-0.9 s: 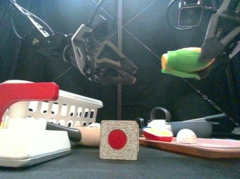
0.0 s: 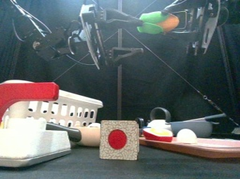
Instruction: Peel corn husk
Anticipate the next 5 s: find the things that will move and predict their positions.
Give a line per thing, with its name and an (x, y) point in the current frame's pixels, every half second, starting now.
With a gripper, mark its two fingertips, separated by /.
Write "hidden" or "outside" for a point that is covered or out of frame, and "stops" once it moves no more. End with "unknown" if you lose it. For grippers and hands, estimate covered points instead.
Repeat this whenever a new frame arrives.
toy corn with green husk: (158, 22) (157, 22) (157, 19) (155, 26) (149, 29) (148, 42) (151, 54) (154, 59) (154, 61) (154, 63) (157, 65)
left gripper: (143, 23)/(143, 50) (153, 21)/(151, 50) (156, 18)/(155, 47) (156, 29)/(155, 37) (153, 37)/(152, 44) (151, 53)/(151, 59) (152, 67)/(152, 71) (154, 73)/(154, 77) (154, 75)/(154, 79) (154, 77)/(153, 81) (152, 79)/(151, 82)
right gripper: (161, 13)/(163, 31) (160, 12)/(162, 30) (160, 9)/(162, 28) (156, 19)/(158, 35) (163, 33)/(163, 42) (168, 43)/(170, 57) (163, 46)/(170, 67) (154, 46)/(167, 68) (152, 53)/(165, 69) (150, 61)/(163, 70) (152, 65)/(163, 71)

